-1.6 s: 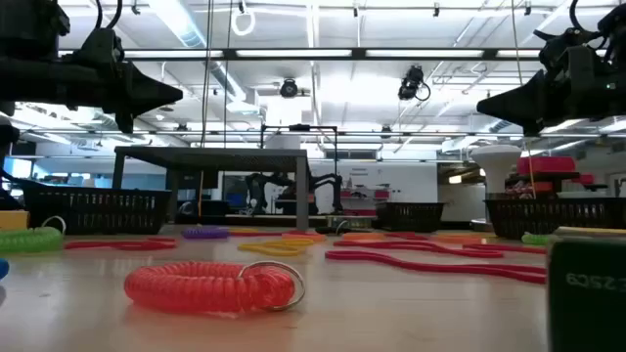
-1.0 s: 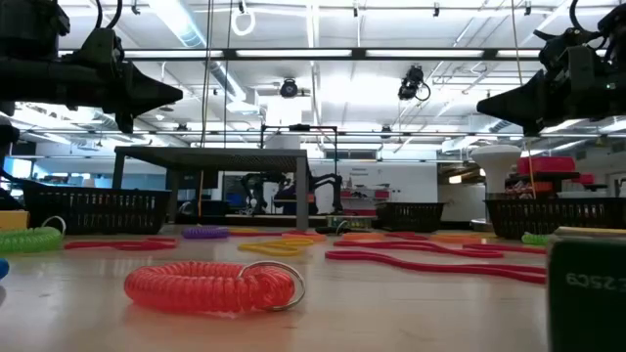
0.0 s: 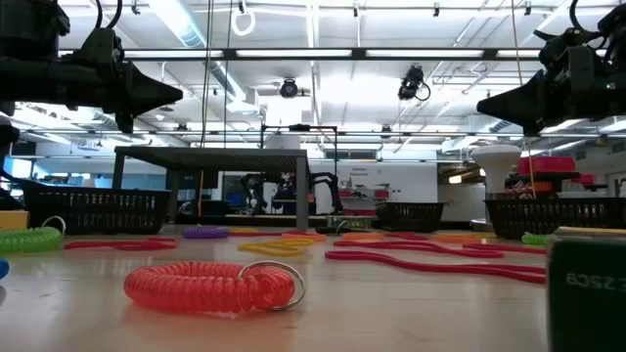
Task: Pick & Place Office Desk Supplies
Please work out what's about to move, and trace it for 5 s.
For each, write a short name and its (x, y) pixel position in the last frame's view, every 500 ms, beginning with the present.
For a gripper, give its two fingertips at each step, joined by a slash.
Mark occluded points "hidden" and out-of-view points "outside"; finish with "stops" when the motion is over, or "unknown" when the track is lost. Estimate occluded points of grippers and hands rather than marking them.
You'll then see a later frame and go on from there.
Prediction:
black plastic basket: (96, 210) (96, 210) (96, 210) (96, 210) (96, 210) (96, 210) (96, 210) (98, 211) (99, 211) (112, 198) (135, 176)
purple coil keychain: (205, 233) (205, 233) (205, 233) (205, 233) (205, 233) (205, 233) (205, 233) (205, 233) (205, 233) (219, 233) (242, 235)
robot's left gripper: (182, 97)/(182, 96) (182, 97)/(182, 96) (182, 96)/(182, 96) (182, 83)/(182, 82) (181, 85)/(181, 85) (133, 115)/(135, 110) (106, 170)/(103, 172) (104, 201)/(101, 205) (113, 177)/(107, 180) (96, 202)/(90, 207) (142, 124)/(141, 124)
robot's right gripper: (477, 108)/(476, 110) (477, 100)/(476, 103) (484, 45)/(483, 49) (461, 91)/(461, 91) (449, 81)/(449, 82) (449, 74)/(449, 74) (445, 79)/(445, 79) stops

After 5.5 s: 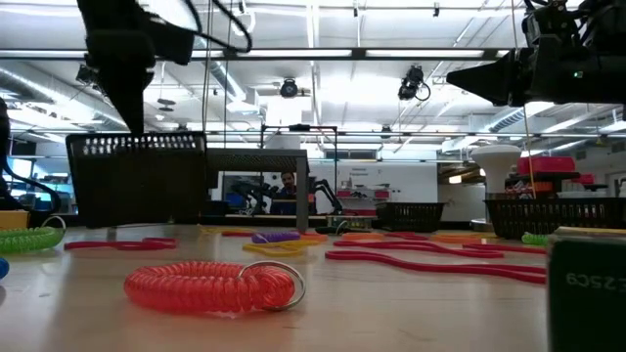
black plastic basket: (139, 180) (124, 110) (174, 112) (224, 114) (225, 128) (226, 134) (226, 134) (223, 134) (208, 133) (194, 133) (182, 132)
robot's left gripper: (138, 137)/(138, 137) (133, 73)/(133, 73) (186, 49)/(186, 49) (224, 91)/(224, 91) (226, 112)/(226, 115) (220, 107)/(224, 105) (229, 130)/(233, 127) (224, 140)/(225, 139) (206, 122)/(207, 122) (182, 121)/(183, 121) (164, 122)/(165, 122)

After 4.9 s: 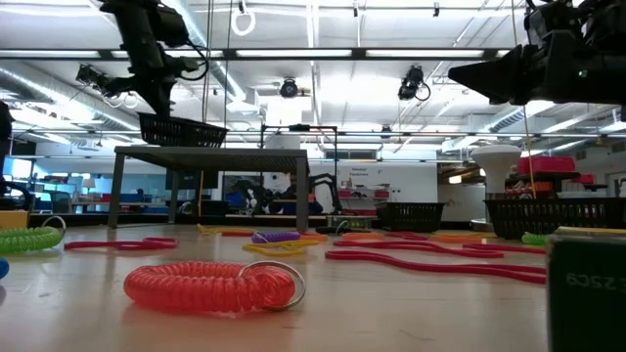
robot's left gripper: (165, 119)/(166, 119) (162, 130)/(165, 129) (157, 124)/(165, 123) (180, 123)/(183, 122) (168, 142)/(168, 142) (162, 137)/(162, 137) (170, 137)/(170, 137) (164, 138)/(165, 138) (179, 115)/(179, 115) (243, 98)/(243, 98) (296, 68)/(296, 68)
robot's right gripper: (447, 74)/(447, 74) (447, 70)/(447, 71) (448, 70)/(447, 70) (448, 64)/(448, 65) (449, 64)/(448, 64) (449, 64)/(448, 65) (449, 64)/(448, 65) (449, 64)/(448, 65) (449, 64)/(448, 65) (432, 80)/(432, 80) (457, 121)/(458, 121)

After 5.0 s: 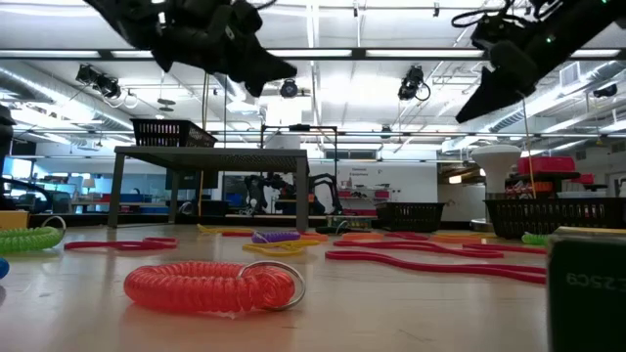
black plastic basket: (409, 216) (409, 216) (408, 216) (408, 216) (397, 190) (383, 156) (240, 176) (221, 200) (220, 203) (218, 206) (217, 209)
robot's left gripper: (296, 68)/(296, 68) (292, 63)/(291, 63) (292, 60)/(292, 60) (282, 85)/(282, 85) (282, 86)/(282, 86) (266, 85)/(266, 85) (234, 95)/(234, 95) (233, 100)/(233, 100) (232, 97)/(231, 96) (234, 96)/(234, 95) (232, 127)/(233, 126)
robot's right gripper: (457, 121)/(458, 121) (452, 141)/(455, 138) (425, 195)/(423, 188) (428, 218)/(426, 213) (423, 188)/(423, 188) (400, 141)/(400, 141) (256, 168)/(256, 168) (241, 182)/(246, 181) (286, 111)/(286, 112) (359, 123)/(359, 123) (390, 151)/(390, 151)

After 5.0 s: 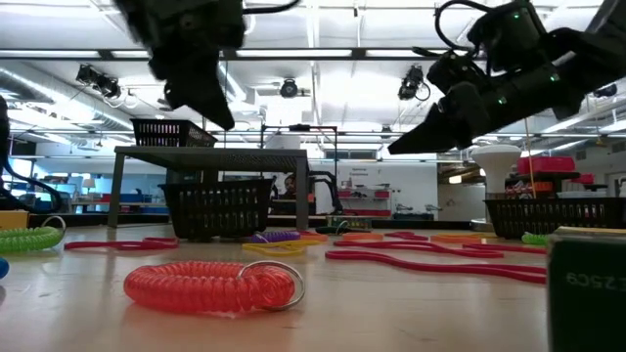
black plastic basket: (217, 209) (217, 209) (217, 209) (229, 170) (243, 41) (242, 117) (229, 132) stops
robot's left gripper: (232, 127)/(233, 126) (231, 169)/(235, 167) (231, 194)/(232, 196) (241, 131)/(241, 131) (245, 22)/(245, 22) (245, 102)/(245, 102) (235, 124)/(234, 124) (235, 123)/(235, 124) (234, 123)/(234, 124) (233, 111)/(233, 113) (197, 100)/(206, 101)

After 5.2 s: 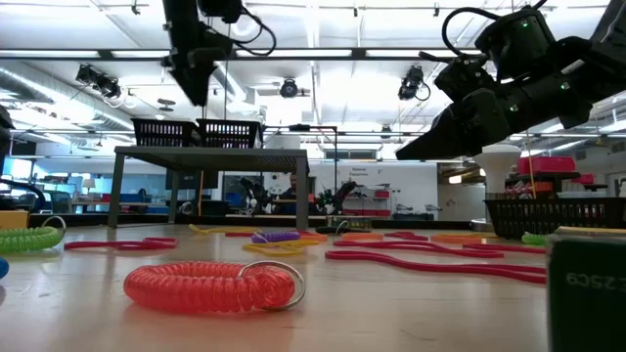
black plastic basket: (560, 218) (560, 218) (560, 218) (560, 218) (560, 218) (560, 218) (552, 215) (532, 208) (486, 205) (399, 205) (313, 205)
robot's left gripper: (199, 106)/(206, 106) (227, 100)/(227, 99) (211, 123)/(211, 123) (203, 119)/(203, 119) (245, 89)/(245, 89) (283, 73)/(282, 73) (287, 88)/(286, 86) (287, 89)/(286, 88) (288, 91)/(287, 90) (287, 93)/(287, 92) (285, 98)/(285, 97)
robot's right gripper: (397, 156)/(397, 157) (397, 156)/(397, 157) (397, 156)/(397, 156) (397, 157)/(397, 157) (397, 157)/(397, 157) (408, 163)/(408, 163) (515, 188)/(519, 189) (515, 215)/(521, 212) (429, 156)/(429, 155) (379, 187)/(377, 186) (352, 194)/(339, 181)

